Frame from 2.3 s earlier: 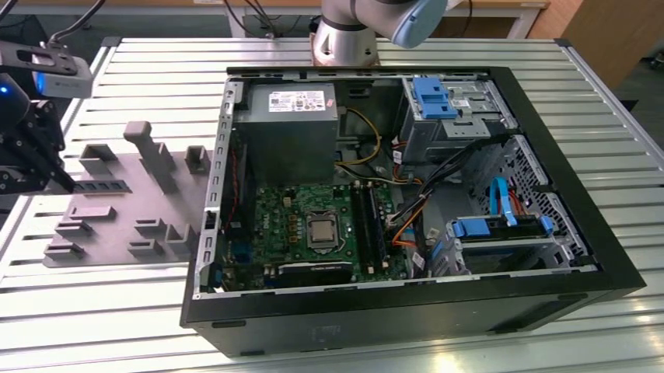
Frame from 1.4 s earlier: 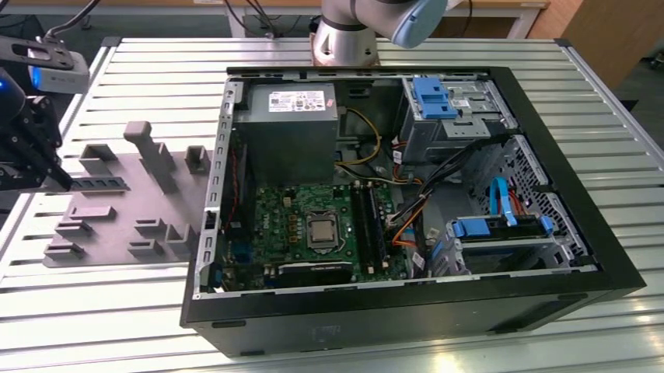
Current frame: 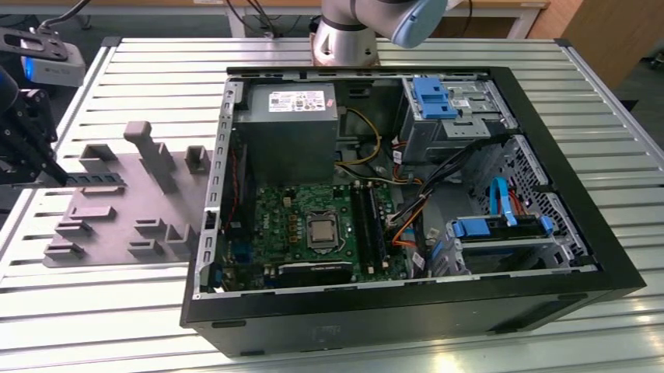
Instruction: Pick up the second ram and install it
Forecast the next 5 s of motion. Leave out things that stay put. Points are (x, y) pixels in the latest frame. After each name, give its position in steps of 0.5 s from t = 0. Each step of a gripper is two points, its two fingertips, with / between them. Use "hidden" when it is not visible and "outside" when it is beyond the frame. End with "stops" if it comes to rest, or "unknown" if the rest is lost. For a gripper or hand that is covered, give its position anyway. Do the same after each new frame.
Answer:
RAM stick: (64, 180) (63, 179) (61, 177) (59, 175) (59, 175) (58, 174) (56, 172) (54, 169) (51, 167) (49, 165) (46, 162)
gripper: (61, 185)/(59, 187) (59, 183)/(58, 186) (57, 182)/(56, 184) (56, 180)/(55, 183) (56, 180)/(54, 183) (55, 179)/(53, 182) (52, 177)/(51, 180) (50, 174)/(49, 177) (48, 172)/(46, 175) (46, 170)/(44, 173) (43, 167)/(41, 170)

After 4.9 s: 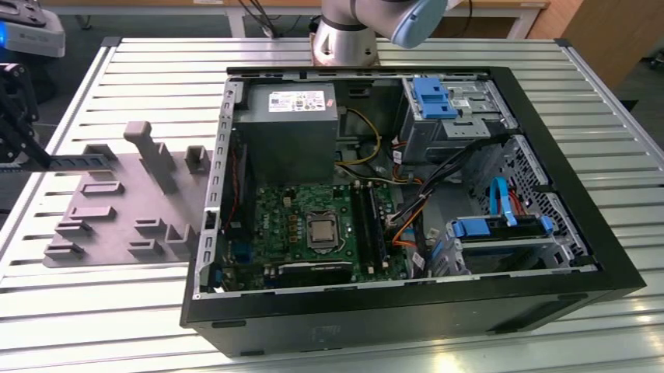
RAM stick: (47, 163) (44, 160) (42, 158) (40, 155) (38, 153) (35, 150) (32, 147) (29, 144) (26, 141) (23, 139) (19, 135)
gripper: (43, 168)/(42, 171) (41, 165)/(39, 168) (38, 163)/(36, 165) (35, 160)/(34, 163) (33, 158)/(31, 160) (30, 155)/(28, 158) (27, 153)/(26, 155) (25, 150)/(23, 153) (22, 147)/(20, 150) (19, 145)/(17, 147) (15, 141)/(13, 144)

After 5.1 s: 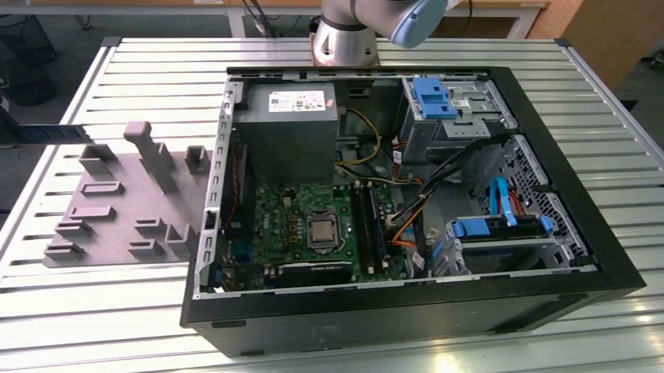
RAM stick: (19, 135) (15, 130) (11, 125) (8, 121) (5, 116) (3, 113) (5, 113) (7, 113) (9, 113) (15, 113) (18, 113)
gripper: (14, 140)/(13, 143) (10, 136)/(8, 138) (5, 131)/(3, 134) (0, 126)/outside outside outside outside (0, 120)/outside (5, 120)/(3, 123) (10, 120)/(8, 123) (14, 120)/(13, 122)

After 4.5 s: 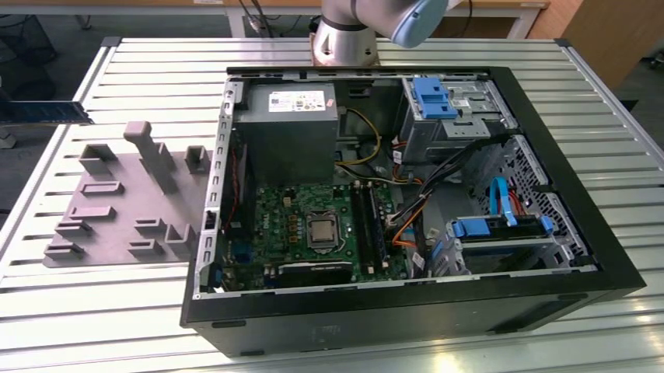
RAM stick: (15, 113) (18, 113) (22, 113) (25, 113) (27, 113) (30, 112) (33, 112) (36, 112) (38, 112) stops
gripper: (10, 120)/(8, 123) (14, 120)/(13, 122) (18, 120)/(16, 122) (21, 119)/(19, 122) (24, 119)/(22, 122) (26, 119)/(25, 122) (29, 119)/(27, 122) (32, 119)/(30, 122) (34, 119)/(33, 122) stops

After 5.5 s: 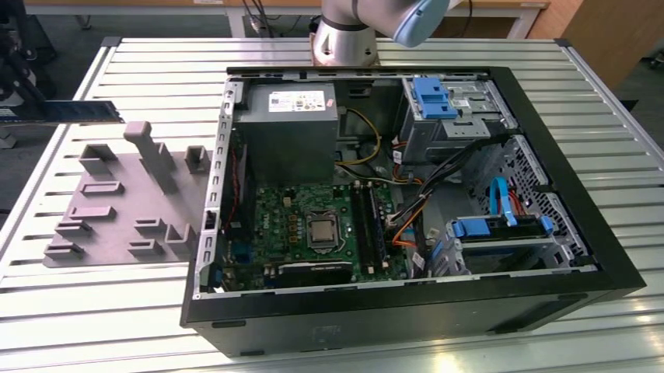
RAM stick: (46, 112) (48, 112) (51, 112) (54, 112) (57, 112) (60, 111) (63, 111) (67, 111) (72, 111) (79, 111) (85, 111)
gripper: (42, 119)/(40, 122) (45, 119)/(43, 122) (48, 119)/(46, 121) (51, 119)/(49, 121) (54, 119)/(52, 121) (57, 118)/(55, 121) (60, 118)/(58, 121) (64, 118)/(63, 121) (71, 118)/(70, 121) (78, 118)/(77, 121) (85, 118)/(84, 120)

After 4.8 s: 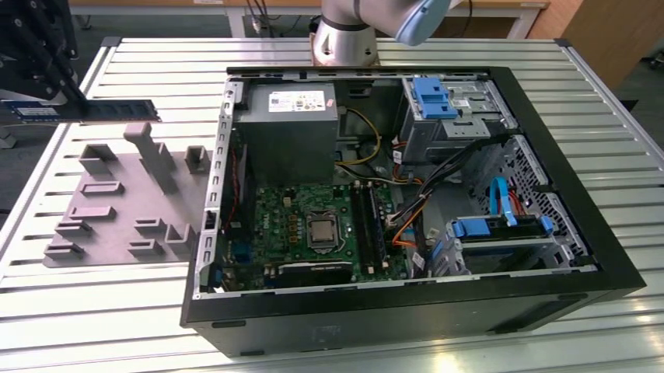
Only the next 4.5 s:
RAM stick: (83, 111) (89, 111) (94, 111) (100, 110) (107, 110) (112, 110) (116, 110) (121, 110) (125, 109) (130, 109)
gripper: (82, 118)/(81, 120) (89, 118)/(87, 120) (94, 117)/(93, 120) (100, 117)/(99, 119) (106, 116)/(105, 119) (112, 116)/(110, 119) (116, 116)/(115, 119) (121, 116)/(120, 119) (125, 116)/(124, 119) (130, 116)/(129, 119)

